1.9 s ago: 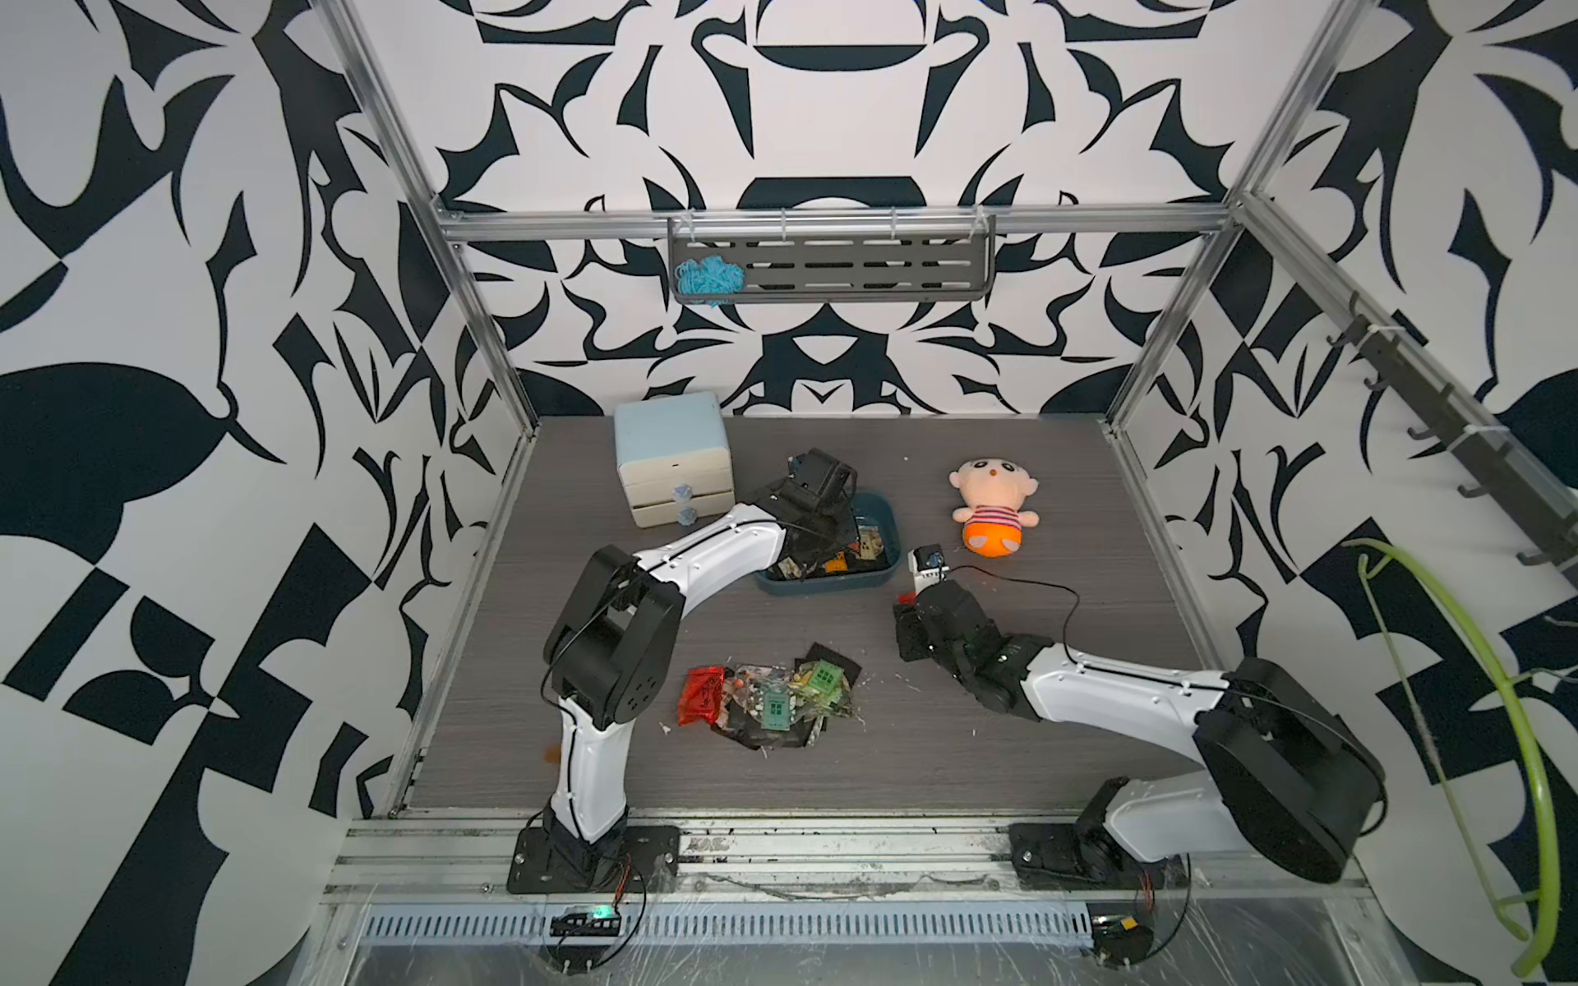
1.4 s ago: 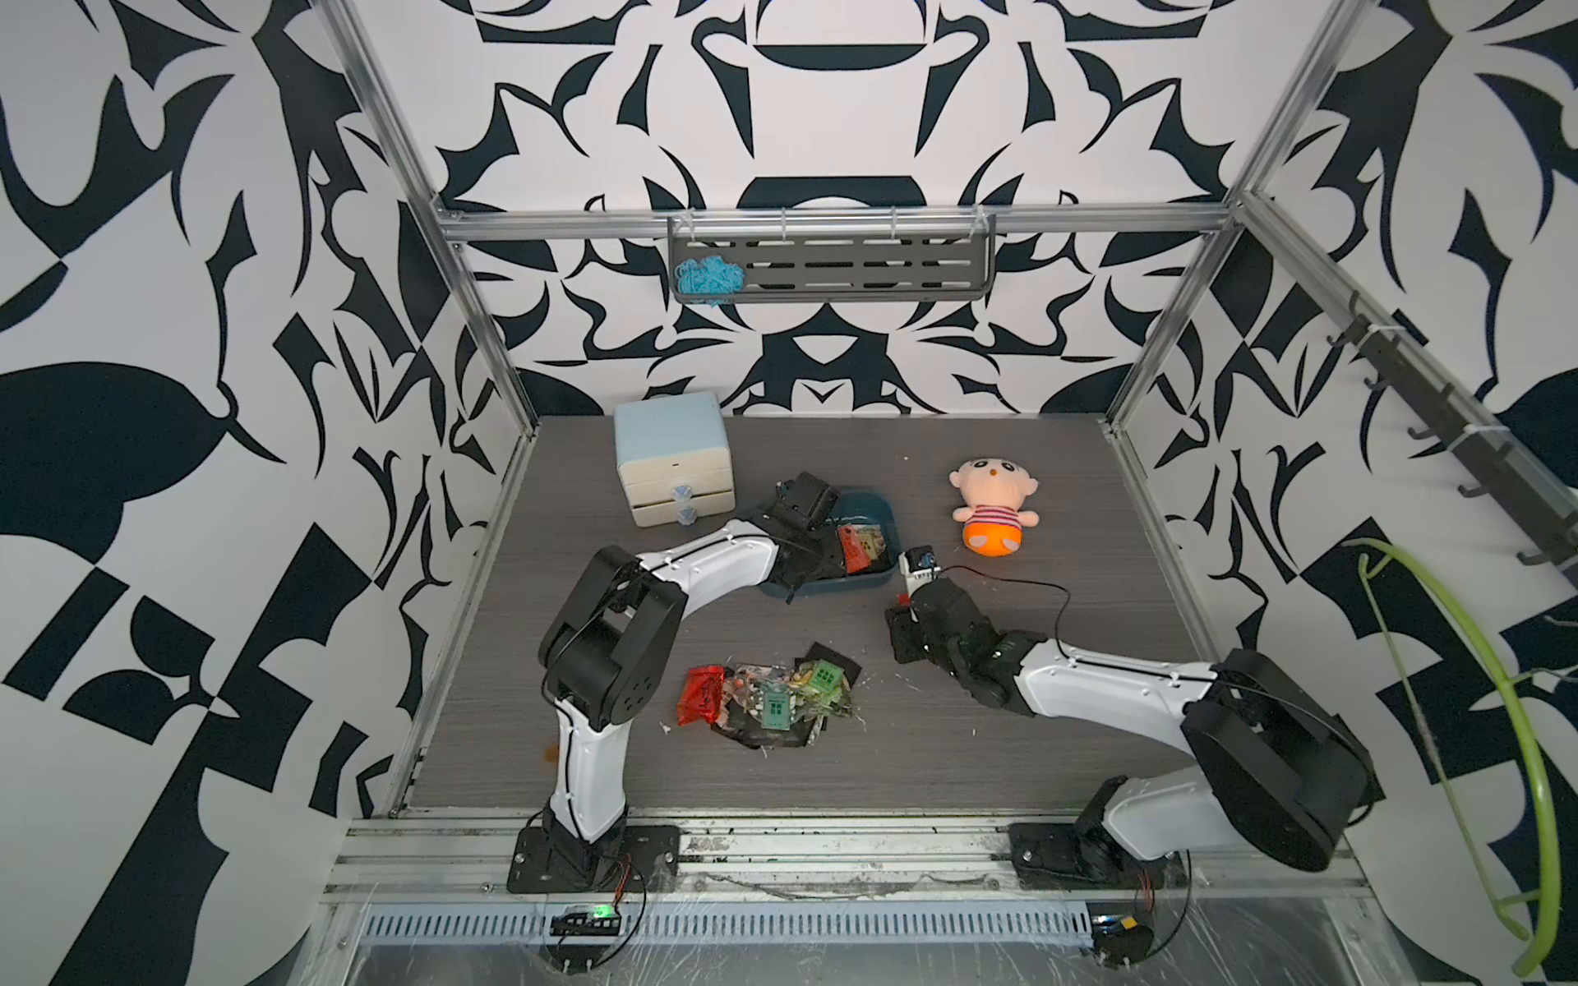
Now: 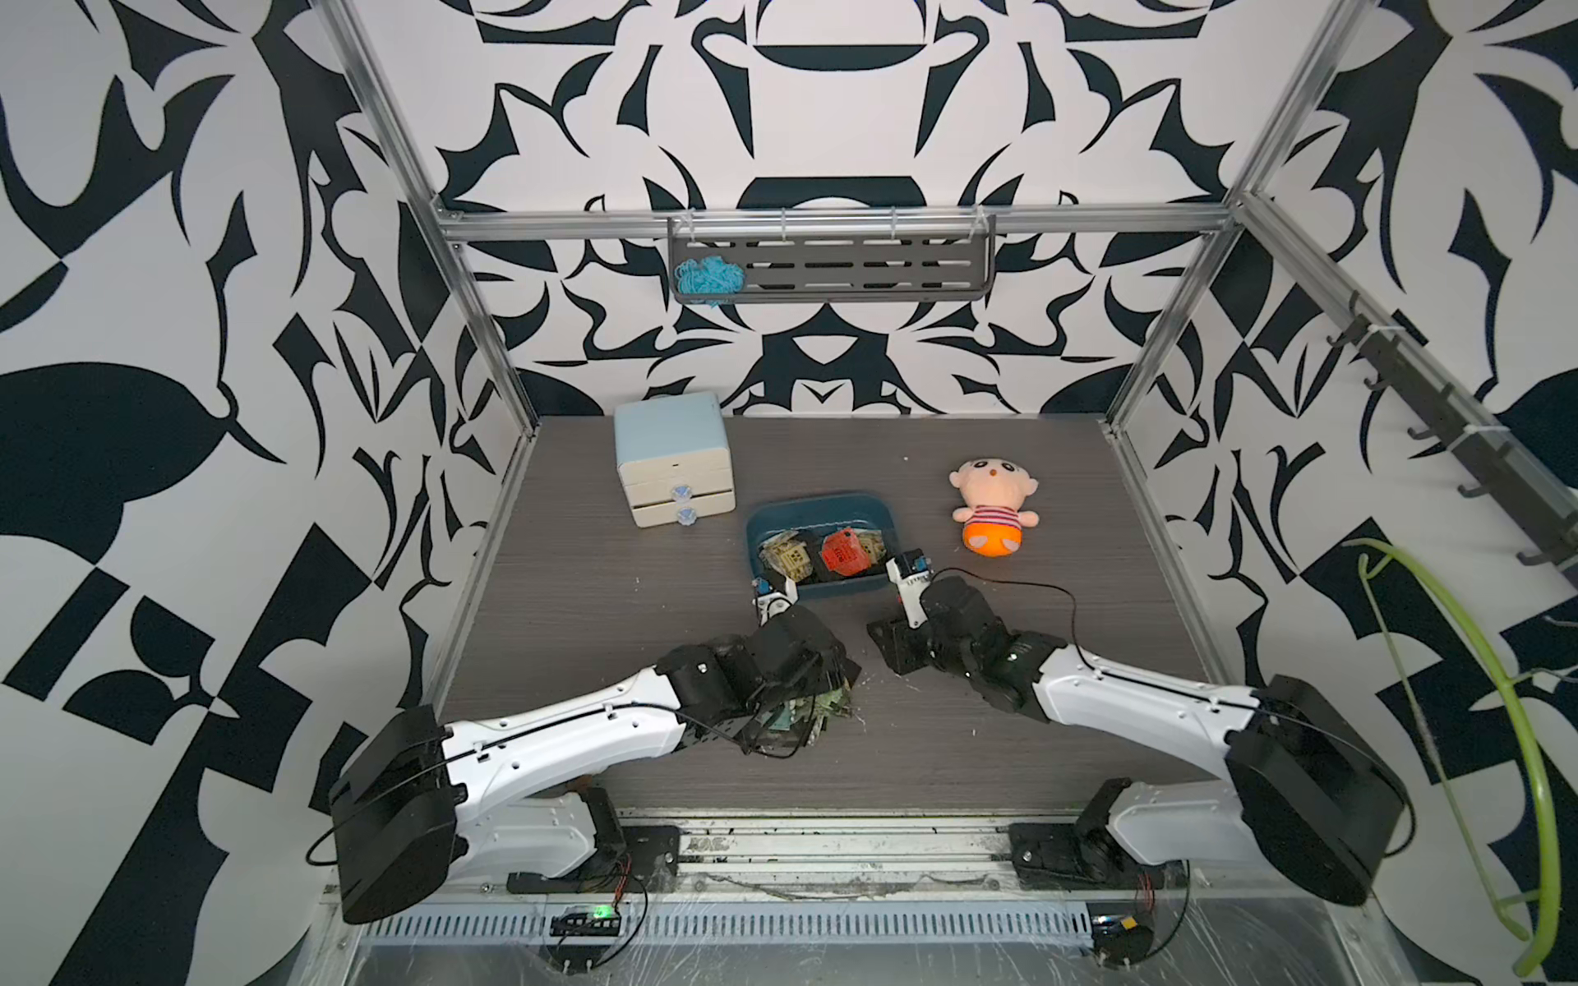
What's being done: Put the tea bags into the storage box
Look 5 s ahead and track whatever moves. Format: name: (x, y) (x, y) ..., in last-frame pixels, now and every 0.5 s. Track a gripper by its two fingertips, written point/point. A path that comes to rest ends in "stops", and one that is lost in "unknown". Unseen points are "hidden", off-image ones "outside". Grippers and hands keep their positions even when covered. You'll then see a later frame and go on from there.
green-label tea bag: (821, 685) (821, 685) (821, 685) (821, 685) (824, 685) (830, 685) (833, 684) (836, 661) (844, 582) (848, 536) (850, 548)
robot's left gripper: (806, 656)/(843, 648) (787, 691)/(825, 682) (778, 688)/(813, 675) (789, 683)/(819, 671) (798, 678)/(819, 669) (807, 673)/(822, 666) (824, 669)/(824, 669) (823, 656)/(823, 656) (832, 562)/(832, 562) (836, 529)/(836, 529) (810, 555)/(830, 546)
robot's right gripper: (868, 629)/(890, 622) (851, 679)/(872, 669) (841, 674)/(858, 666) (843, 676)/(855, 669) (843, 674)/(854, 669) (843, 675)/(855, 669) (844, 674)/(855, 668) (884, 642)/(901, 636) (919, 624)/(939, 621) (916, 634)/(937, 630) (905, 639)/(926, 633)

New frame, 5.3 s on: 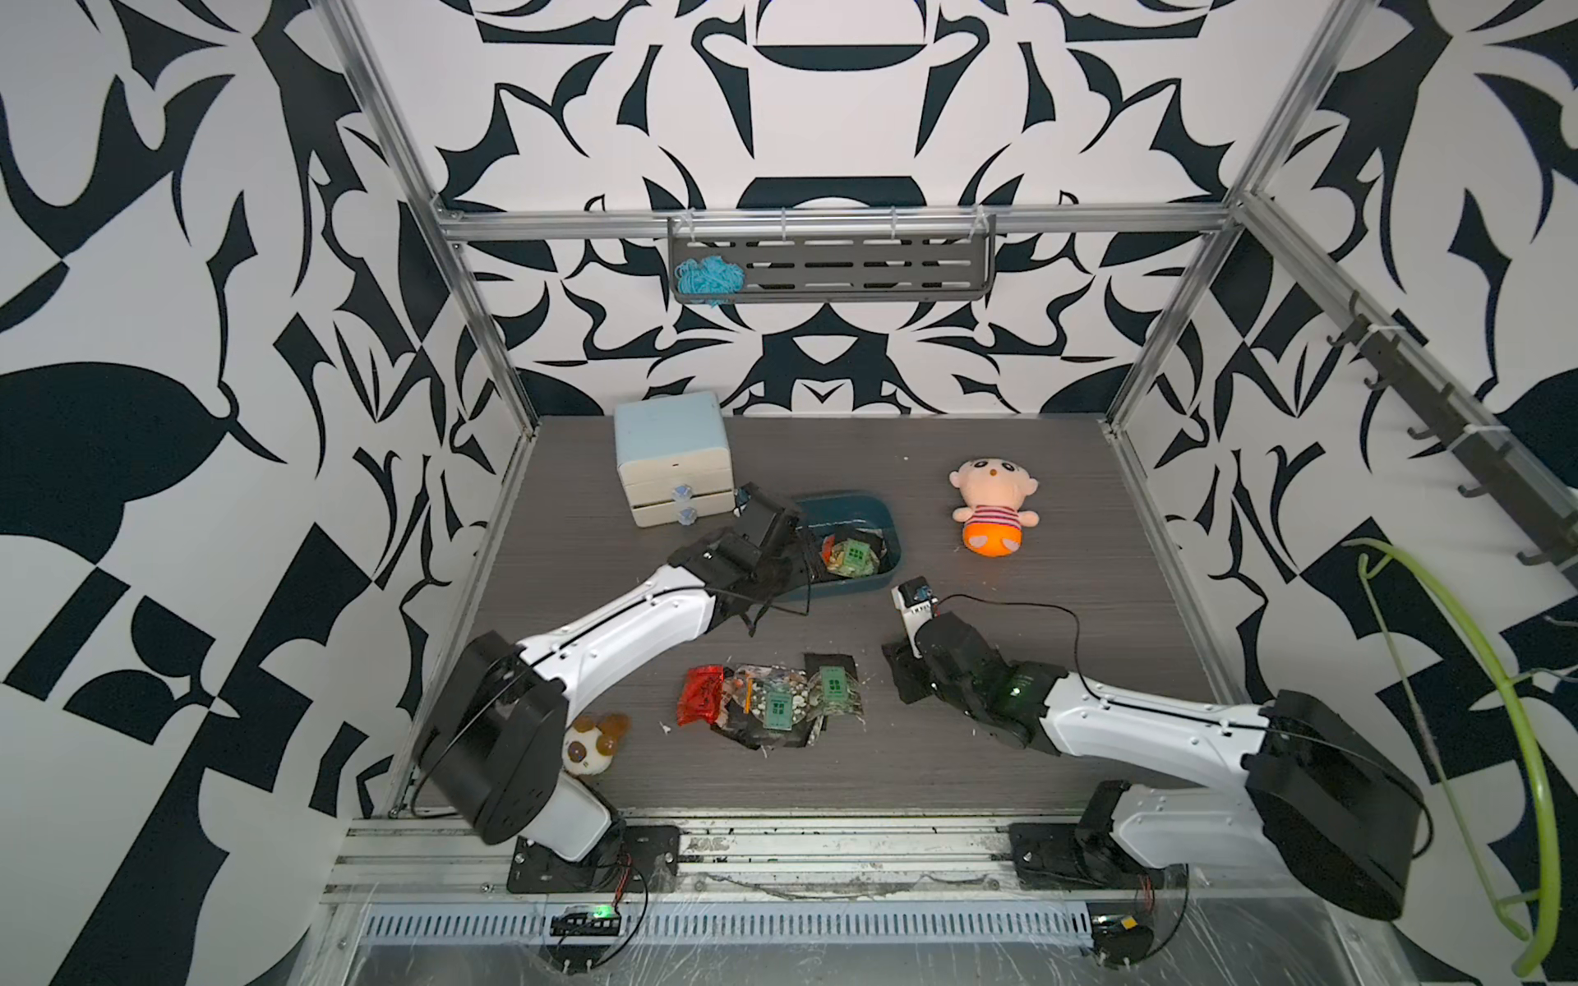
dark green-label tea bag: (833, 685) (833, 685) (834, 685) (839, 685) (841, 682) (840, 678) (843, 658) (853, 621) (853, 573) (855, 541) (863, 545)
robot's left gripper: (783, 572)/(817, 558) (789, 673)/(821, 665) (789, 695)/(810, 688) (811, 690)/(830, 684) (817, 687)/(833, 680) (824, 683)/(824, 683) (833, 668)/(833, 668) (847, 625)/(847, 625) (830, 541)/(830, 541) (839, 533)/(839, 533) (816, 547)/(843, 539)
robot's right gripper: (882, 650)/(901, 643) (858, 667)/(871, 660) (847, 675)/(854, 671) (853, 677)/(854, 677) (847, 673)/(847, 673) (847, 672)/(847, 672) (880, 650)/(884, 648) (908, 634)/(938, 628) (903, 635)/(938, 628) (898, 636)/(931, 628) (892, 637)/(923, 629)

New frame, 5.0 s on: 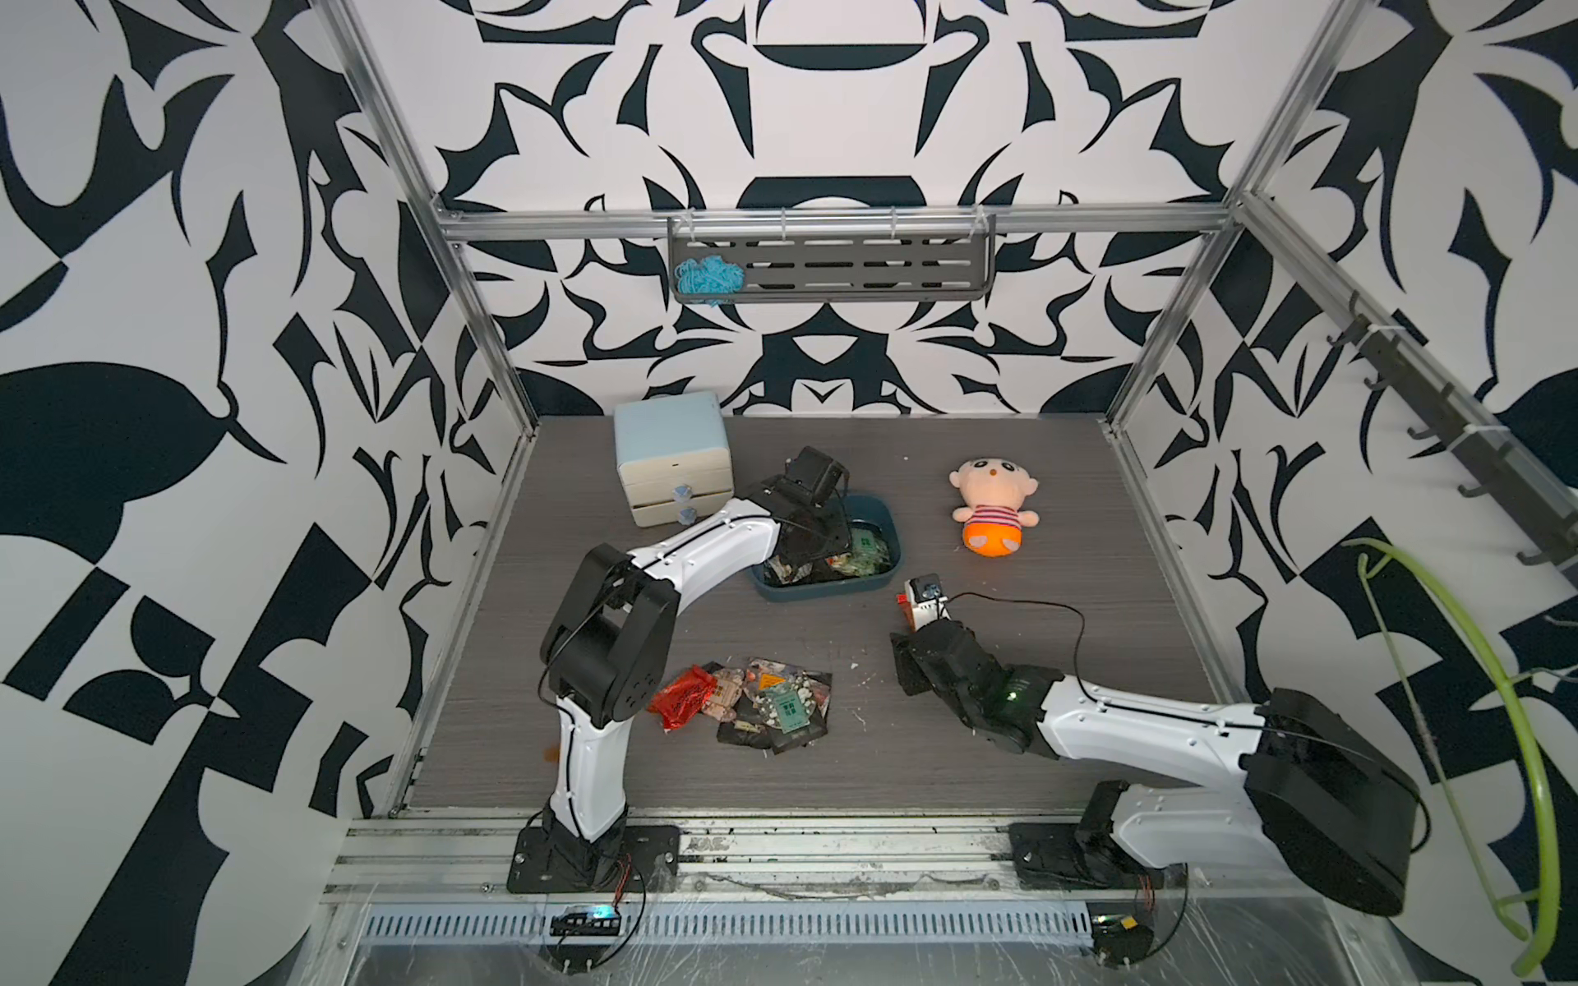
teal-label tea bag: (786, 710) (786, 710) (786, 710) (788, 710) (791, 708) (795, 707) (796, 703) (802, 683) (817, 625) (831, 544) (845, 541)
robot's left gripper: (814, 546)/(841, 539) (777, 594)/(809, 586) (764, 679)/(799, 670) (750, 719)/(786, 706) (759, 718)/(788, 707) (763, 717)/(788, 707) (781, 704)/(797, 697) (794, 692)/(794, 691) (813, 582)/(814, 582) (833, 522)/(834, 522) (809, 536)/(837, 528)
robot's right gripper: (892, 638)/(923, 629) (865, 654)/(889, 643) (843, 675)/(861, 663) (823, 688)/(836, 678) (809, 688)/(817, 682) (806, 691)/(813, 686) (807, 692)/(813, 687) (830, 679)/(840, 672) (896, 628)/(921, 621) (909, 622)/(938, 616) (891, 629)/(919, 622)

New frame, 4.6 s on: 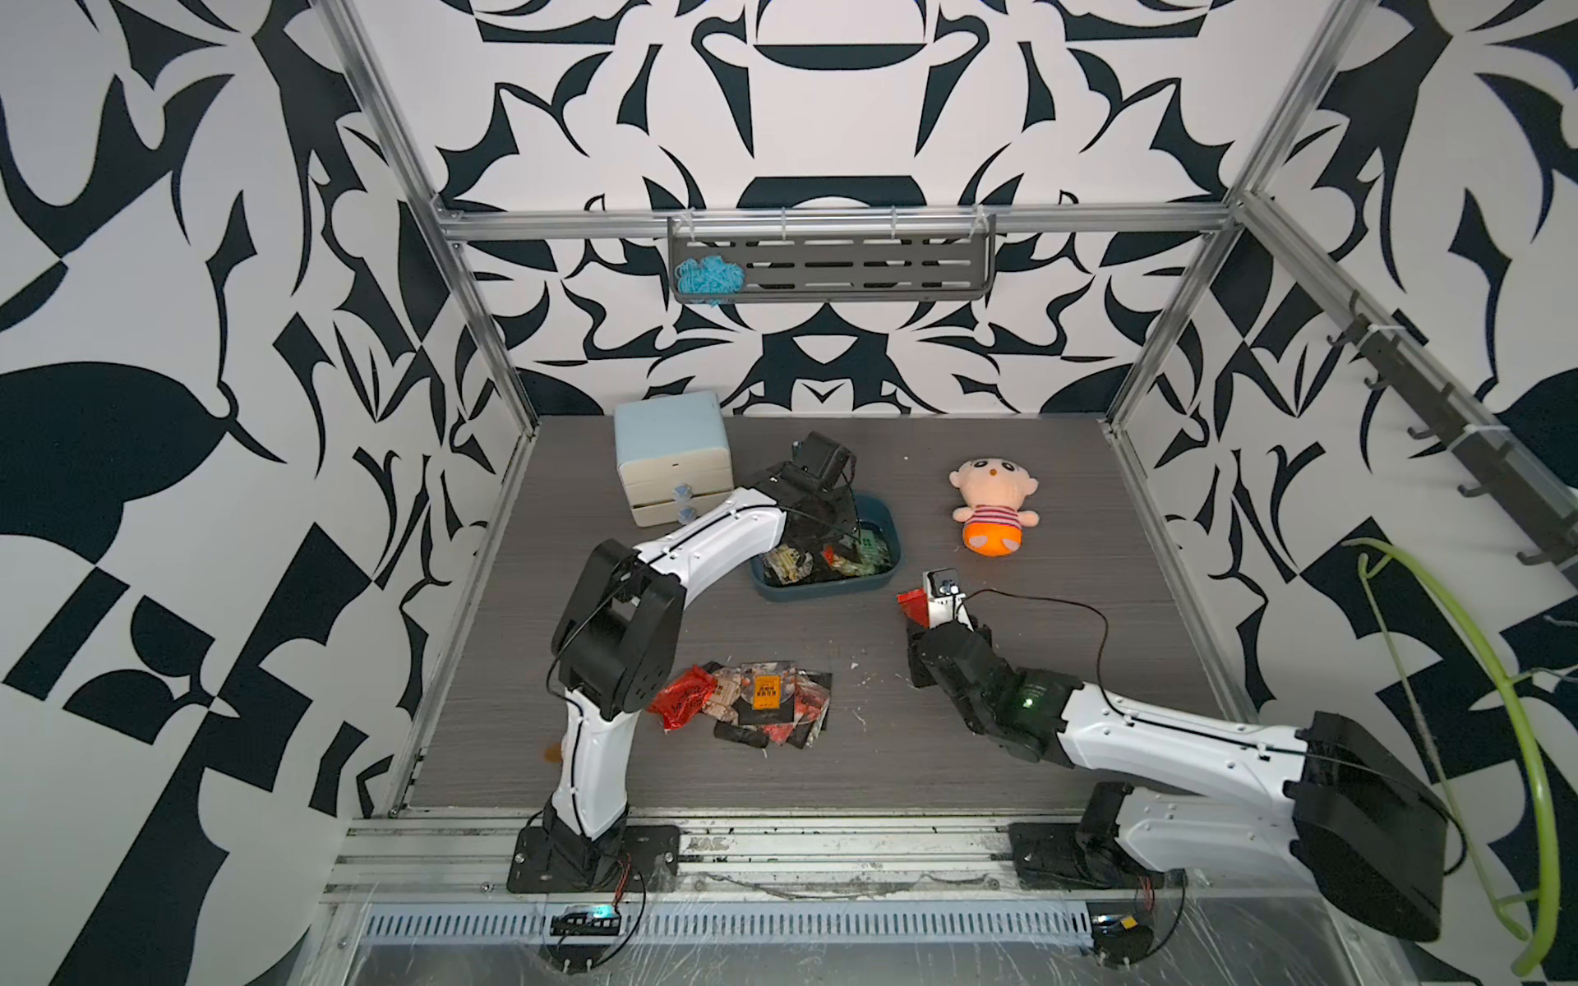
orange-label tea bag: (767, 693) (767, 693) (767, 693) (767, 693) (767, 693) (767, 690) (764, 690) (779, 658) (787, 622) (796, 586) (804, 550)
robot's left gripper: (835, 525)/(835, 525) (797, 541)/(829, 532) (735, 631)/(769, 621) (740, 687)/(750, 683) (744, 700)/(748, 698) (750, 704)/(752, 703) (747, 705)/(748, 705) (757, 606)/(790, 603) (738, 595)/(776, 589) (717, 606)/(773, 591) (728, 608)/(782, 597)
robot's right gripper: (908, 623)/(937, 617) (884, 632)/(911, 623) (829, 686)/(846, 673) (797, 703)/(813, 694) (783, 702)/(798, 703) (776, 698)/(793, 700) (767, 697)/(767, 697) (785, 660)/(785, 660) (864, 580)/(864, 580) (832, 540)/(832, 540) (809, 553)/(817, 554)

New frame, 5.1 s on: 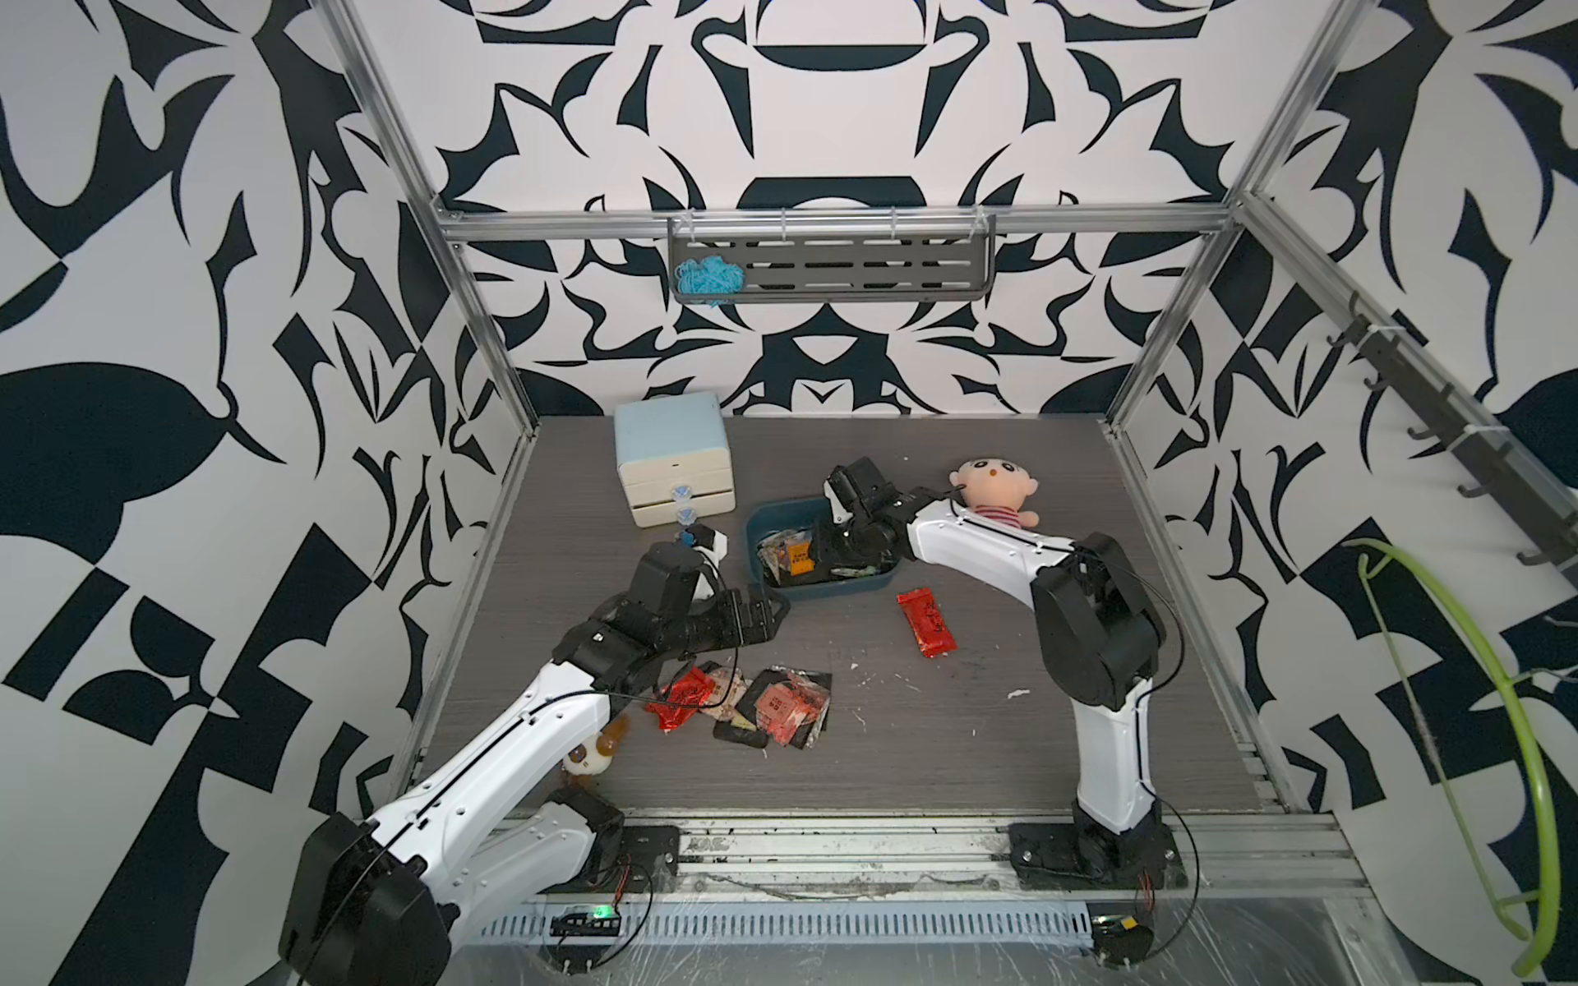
black and red tea bag: (782, 710) (782, 710) (782, 710) (779, 710) (775, 714) (774, 715) (773, 715) (787, 694) (837, 602) (809, 552) (790, 558)
robot's left gripper: (734, 613)/(787, 603) (772, 631)/(810, 621) (784, 652)/(806, 647) (778, 679)/(795, 675) (773, 701)/(789, 697) (772, 701)/(790, 697) (772, 701)/(789, 697) (754, 649)/(780, 649) (671, 606)/(737, 601) (656, 610)/(724, 604) (658, 614)/(725, 608)
robot's right gripper: (810, 553)/(827, 554) (843, 610)/(862, 611) (806, 696)/(819, 697) (802, 701)/(813, 705) (800, 700)/(810, 704) (795, 695)/(804, 699) (795, 693)/(795, 693) (799, 672)/(799, 672) (873, 567)/(873, 567) (812, 525)/(812, 525) (795, 531)/(803, 531)

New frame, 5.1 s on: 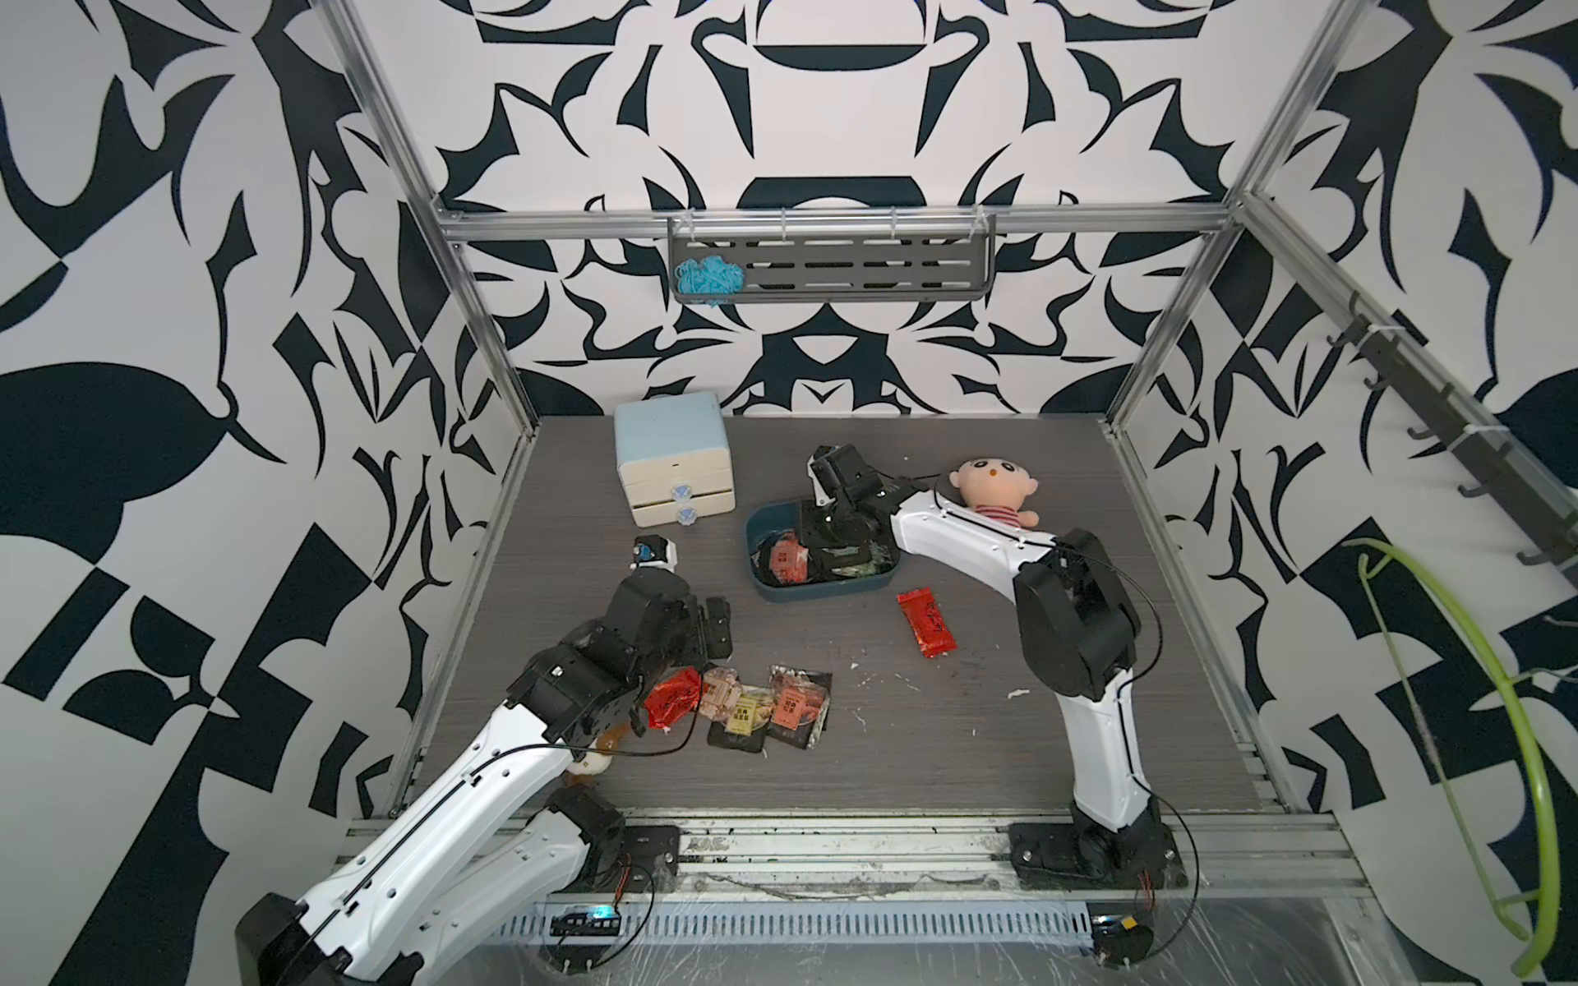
black and red tea bag: (799, 705) (799, 705) (799, 705) (799, 705) (799, 705) (797, 704) (795, 703) (794, 703) (794, 699) (851, 621) (834, 569)
robot's left gripper: (659, 614)/(726, 608) (679, 622)/(744, 622) (707, 631)/(761, 636) (752, 679)/(793, 682) (760, 719)/(781, 715) (760, 709)/(772, 705) (767, 705)/(774, 703) (767, 706)/(775, 704) (767, 708)/(775, 705) (727, 679)/(764, 668) (701, 704)/(737, 688)
robot's right gripper: (798, 530)/(809, 531) (843, 519)/(876, 518) (884, 603)/(921, 600) (858, 689)/(891, 685) (832, 713)/(854, 712) (813, 706)/(827, 707) (806, 696)/(820, 698) (804, 703)/(818, 704) (802, 694)/(802, 694) (855, 617)/(855, 617) (849, 534)/(849, 534)

